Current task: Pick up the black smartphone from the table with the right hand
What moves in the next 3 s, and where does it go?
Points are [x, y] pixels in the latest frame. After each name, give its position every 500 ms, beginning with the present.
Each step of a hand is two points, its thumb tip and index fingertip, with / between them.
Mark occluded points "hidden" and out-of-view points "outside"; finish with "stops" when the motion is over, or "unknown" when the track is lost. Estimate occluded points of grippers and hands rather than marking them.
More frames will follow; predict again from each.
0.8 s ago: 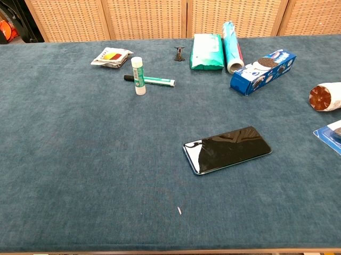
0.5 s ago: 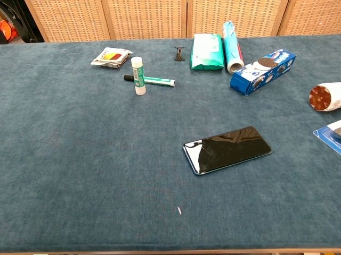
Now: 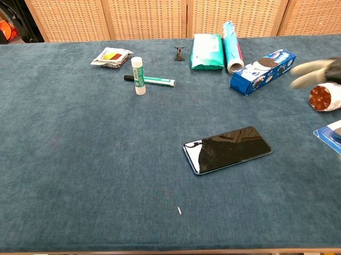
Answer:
black smartphone with teal back: [227, 150] [227, 150] [227, 150] [223, 142] [214, 131] [199, 123] [192, 123]
white five-fingered robot hand: [338, 158]/[291, 86] [257, 162]/[223, 120] [238, 167]/[212, 137] [231, 153]/[209, 135] [217, 135]/[199, 125] [197, 118]/[180, 104] [189, 113]/[170, 91]

